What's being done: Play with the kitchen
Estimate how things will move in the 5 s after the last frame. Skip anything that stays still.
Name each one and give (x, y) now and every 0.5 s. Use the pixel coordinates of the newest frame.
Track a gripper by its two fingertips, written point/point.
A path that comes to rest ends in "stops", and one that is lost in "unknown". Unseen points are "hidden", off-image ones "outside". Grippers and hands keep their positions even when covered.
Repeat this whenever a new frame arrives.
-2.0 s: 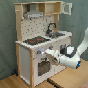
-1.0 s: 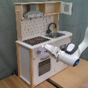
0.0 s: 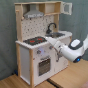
gripper: (47, 38)/(50, 42) (50, 34)/(54, 38) (55, 30)/(59, 34) (60, 26)/(63, 31) (64, 22)/(67, 28) (68, 17)/(71, 24) (72, 15)/(74, 23) (74, 10)/(75, 18) (73, 5)/(74, 13) (77, 4)/(77, 12) (81, 4)/(80, 13)

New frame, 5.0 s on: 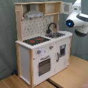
gripper: (81, 4)/(80, 13) (82, 4)/(81, 13) (81, 4)/(80, 13) (81, 4)/(80, 12) (80, 8)/(80, 8) (82, 7)/(82, 7) (81, 6)/(81, 6) (79, 5)/(79, 5) (77, 6)/(77, 6) (75, 6)/(75, 6) (71, 7)/(71, 7)

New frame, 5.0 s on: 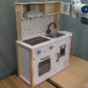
white toy microwave door: (65, 8) (64, 8) (62, 9) (60, 9) (58, 9) (56, 8) (54, 8) stops
gripper: (71, 7)/(71, 7) (68, 8)/(68, 8) (65, 9)/(65, 9) (61, 9)/(61, 9) (57, 9)/(57, 9) (54, 9)/(54, 9) (52, 8)/(52, 8) (51, 8)/(51, 8) (53, 6)/(53, 6) (54, 6)/(54, 6) (54, 3)/(55, 10)

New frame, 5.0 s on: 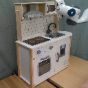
gripper: (54, 3)/(55, 10) (53, 4)/(55, 11) (51, 7)/(53, 14) (49, 10)/(52, 16) (48, 14)/(51, 20) (47, 20)/(50, 25) (47, 25)/(50, 30) (46, 30)/(50, 34) (46, 35)/(49, 39) (46, 41)/(49, 44) (45, 46)/(49, 49)

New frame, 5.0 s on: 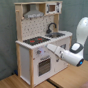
gripper: (45, 46)/(49, 49) (45, 51)/(48, 54) (43, 53)/(47, 57) (43, 52)/(46, 57) (44, 52)/(46, 57) (44, 49)/(46, 54) (44, 48)/(45, 54) (42, 48)/(44, 54) (40, 49)/(42, 54) (38, 49)/(41, 54) (39, 52)/(39, 52)

